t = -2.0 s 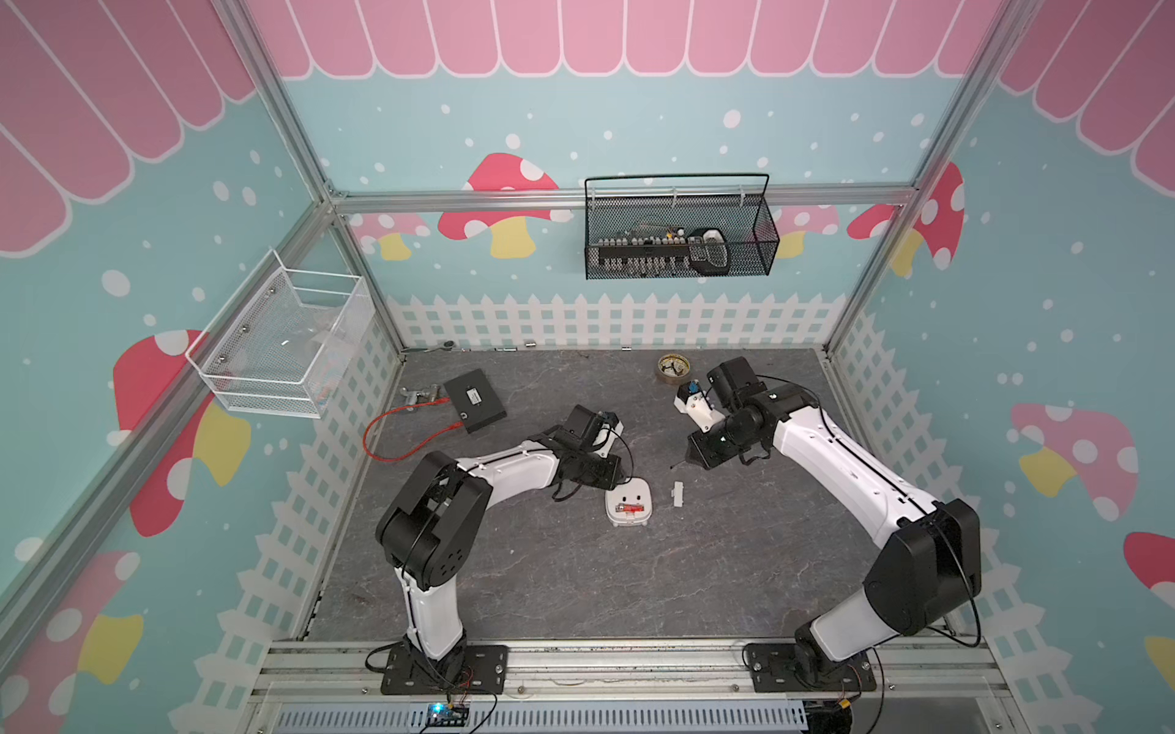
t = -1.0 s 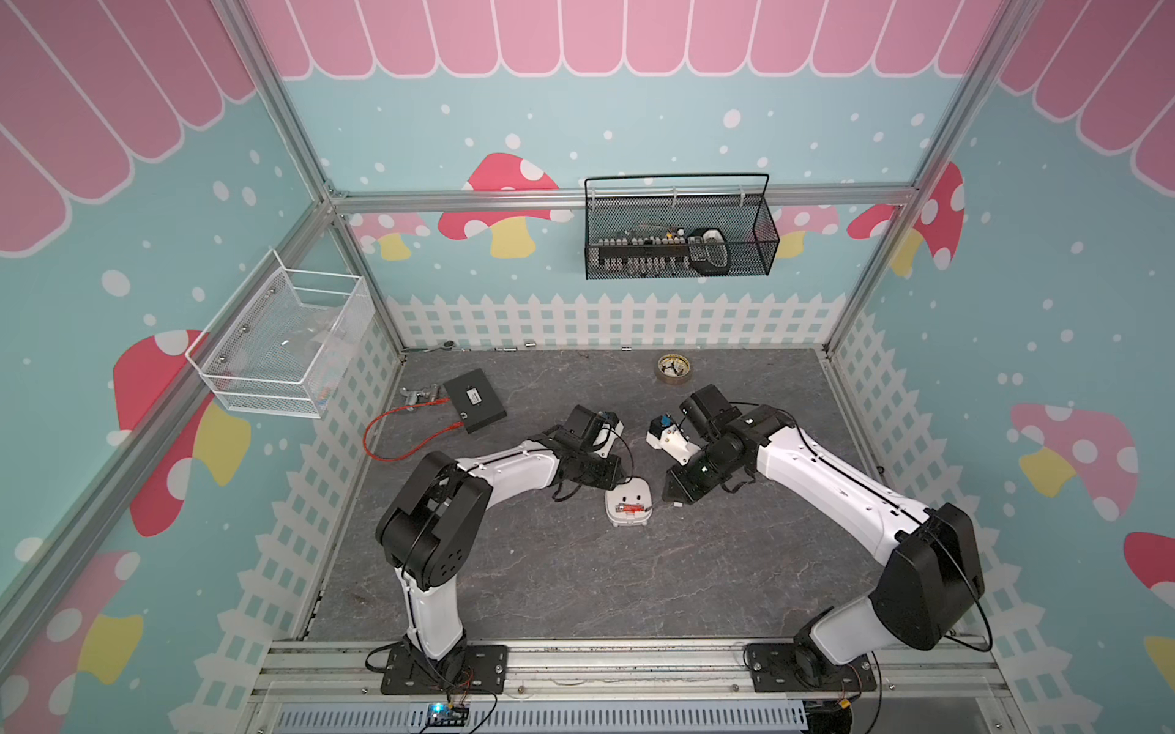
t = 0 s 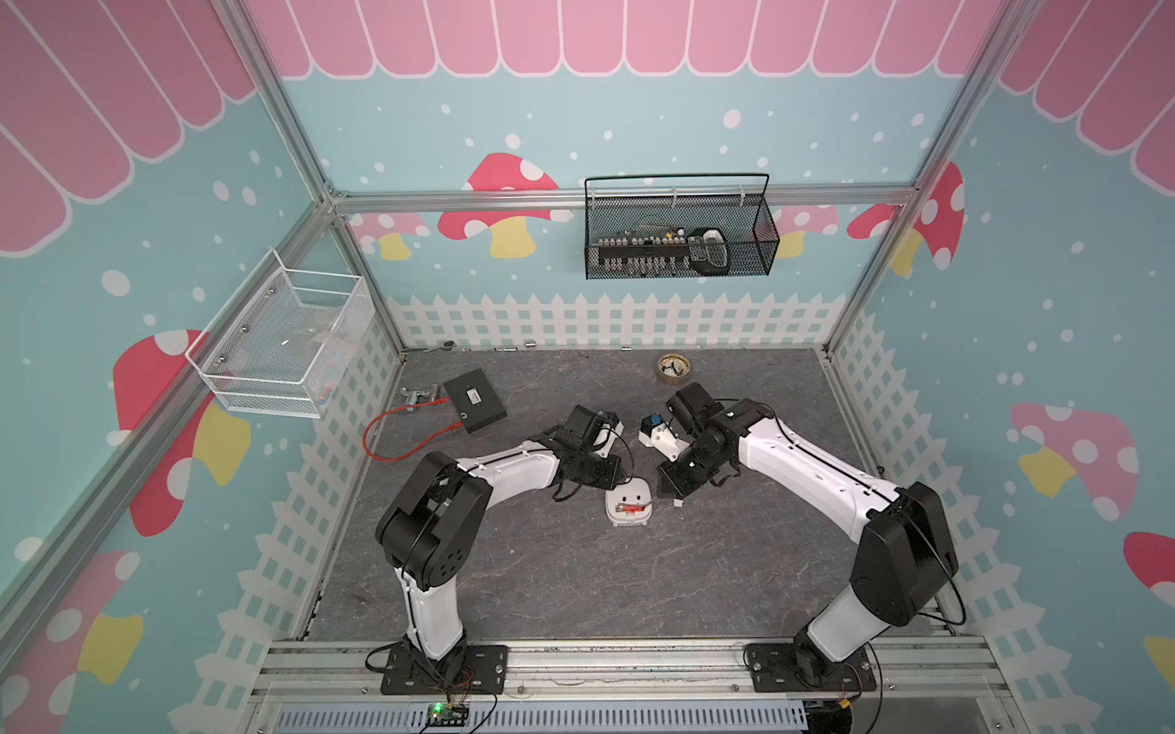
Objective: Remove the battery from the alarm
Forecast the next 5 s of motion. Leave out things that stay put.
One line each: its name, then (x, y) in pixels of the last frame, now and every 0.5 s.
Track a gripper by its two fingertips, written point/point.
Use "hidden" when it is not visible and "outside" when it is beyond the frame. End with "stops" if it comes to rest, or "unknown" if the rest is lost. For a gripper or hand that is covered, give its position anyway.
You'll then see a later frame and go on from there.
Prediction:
black and yellow screwdriver: (666, 490) (661, 488) (661, 481) (697, 469) (721, 479) (727, 499) (723, 512) stops
robot's left gripper: (616, 477)/(624, 479) (616, 477)/(624, 479) (616, 477)/(625, 479) (616, 477)/(625, 479) (616, 478)/(625, 480) (616, 478)/(625, 480) (608, 479)/(625, 483) (591, 489)/(610, 492) stops
robot's right gripper: (660, 493)/(667, 489) (653, 496)/(660, 491) (654, 487)/(661, 482) (708, 462)/(717, 460) (710, 473)/(719, 473) (717, 514)/(739, 514) (691, 464)/(712, 455) (657, 502)/(665, 478) (633, 503)/(634, 477) (621, 509)/(620, 486) (621, 515)/(621, 494)

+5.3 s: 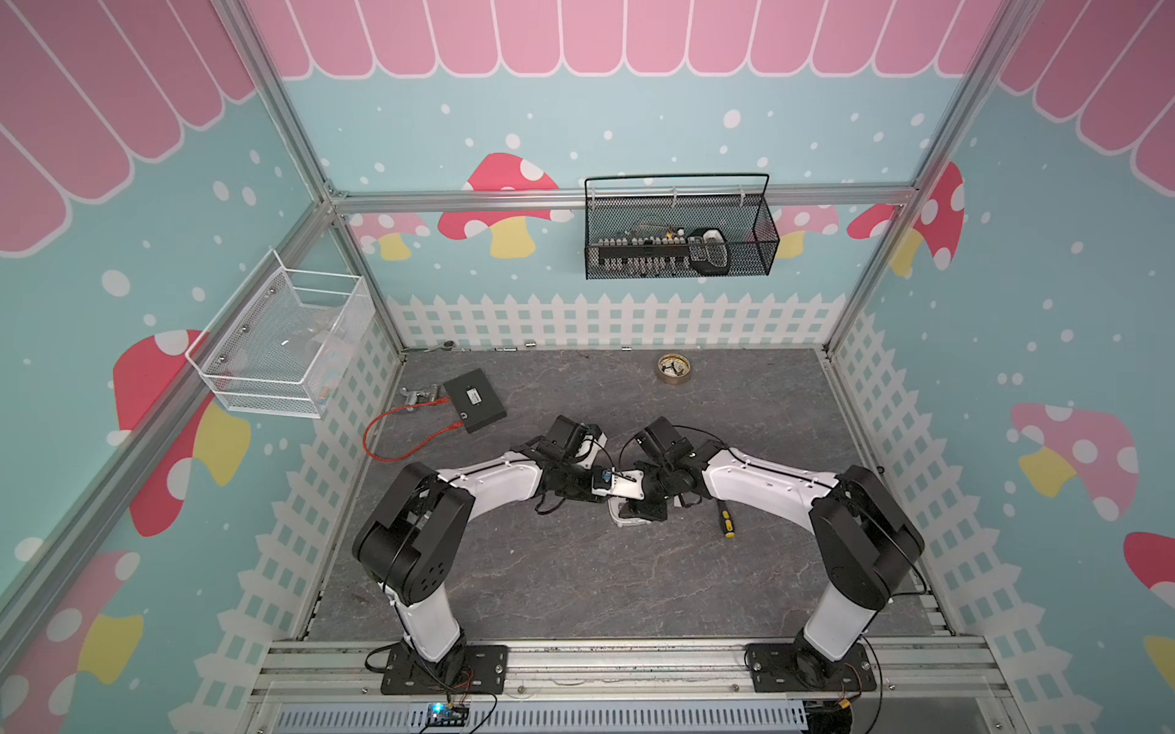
robot's right gripper: (621, 516)/(621, 496) (620, 514)/(620, 497) (620, 515)/(621, 500) (620, 515)/(621, 502) (620, 511)/(620, 503) (623, 504)/(624, 499) (628, 491)/(629, 485) (648, 505)/(650, 488) (645, 510)/(646, 494) stops

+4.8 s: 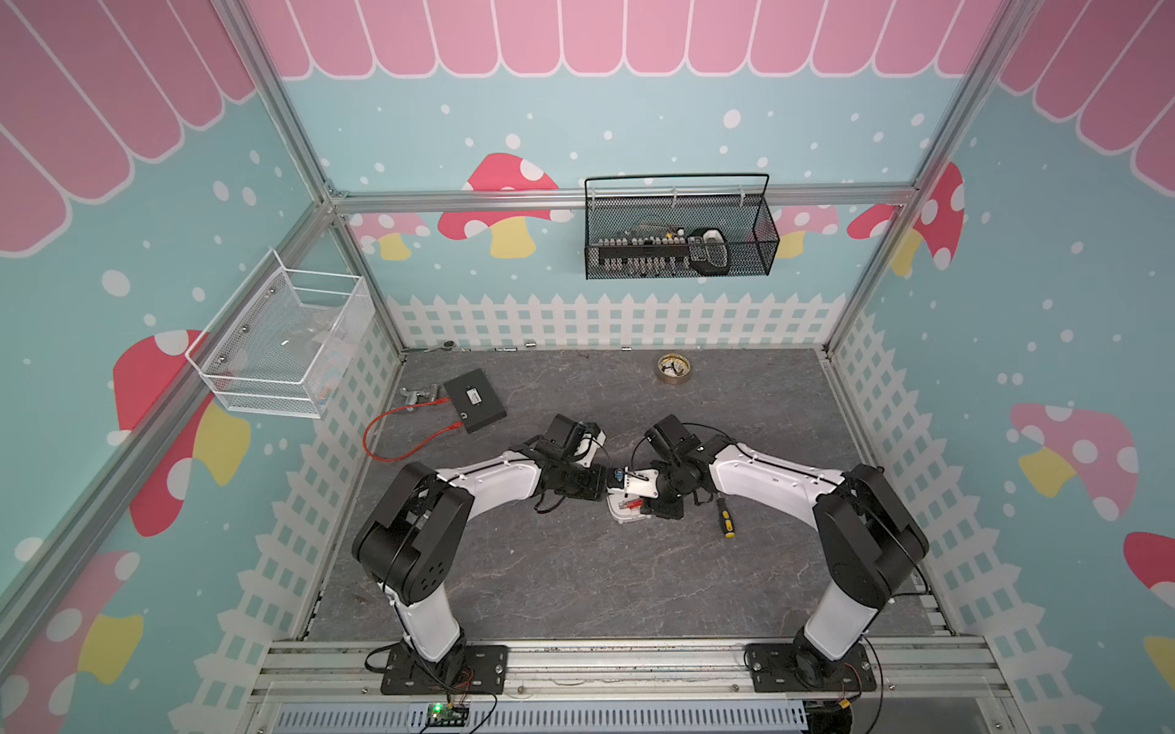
red battery: (633, 505) (633, 505) (633, 505) (633, 505) (632, 505) (634, 496) (657, 476) hidden hidden hidden hidden
robot's right gripper: (643, 512)/(644, 497) (642, 509)/(643, 496) (639, 505)/(640, 494) (641, 506)/(642, 493) (639, 506)/(640, 498) (643, 503)/(644, 497) (662, 474)/(665, 469) (691, 473)/(697, 471) (701, 486)/(709, 485) (684, 476)/(696, 475) (656, 512)/(662, 511)

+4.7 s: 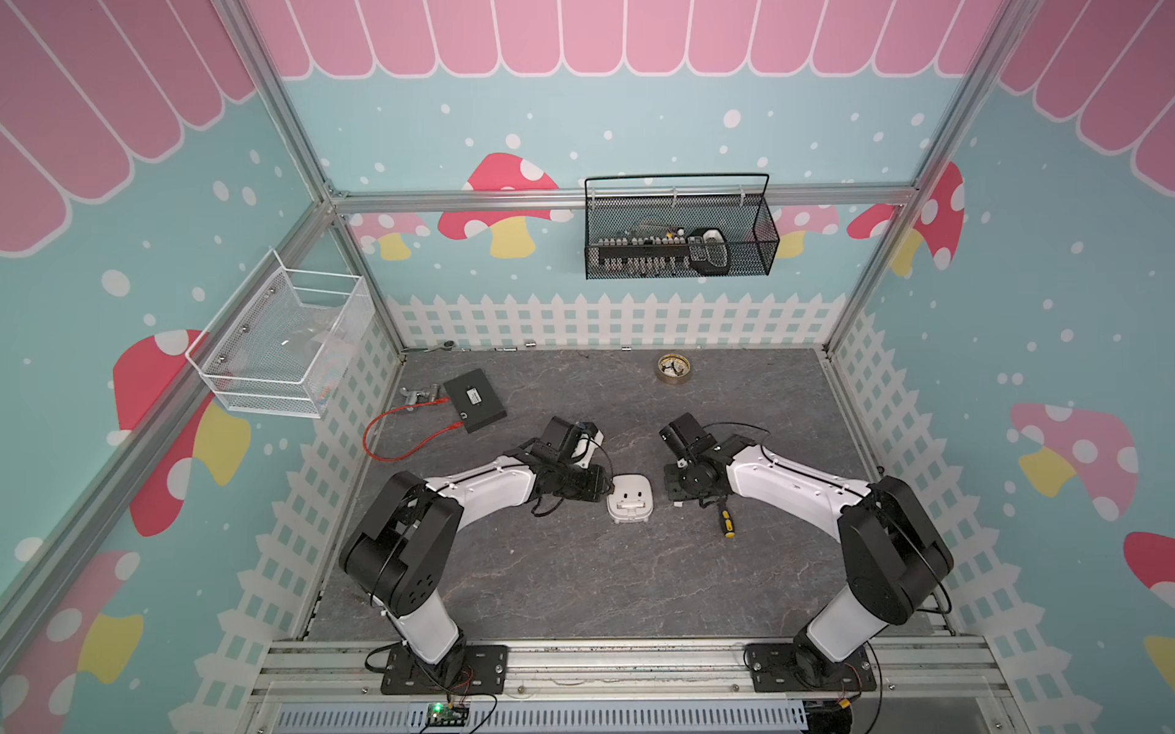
small white battery cover: (678, 494) hidden hidden hidden (678, 494) hidden hidden (678, 494) (680, 494) (662, 478) (626, 448)
robot's left gripper: (599, 488)/(613, 489) (608, 449)/(622, 449) (612, 471)/(625, 471) (599, 480)/(612, 480) (597, 489)/(610, 489) (584, 474)/(606, 474) (575, 470)/(597, 469) (573, 470)/(595, 468) (573, 470)/(595, 468) (567, 459)/(589, 458) (565, 441)/(567, 440)
robot's right gripper: (677, 487)/(685, 487) (646, 525)/(653, 523) (642, 527)/(650, 526) (645, 520)/(652, 518) (644, 493)/(654, 490) (669, 496)/(678, 495) (673, 495)/(682, 494) (669, 491)/(678, 490) (672, 491)/(675, 491) (668, 450)/(670, 450) (628, 443)/(628, 443)

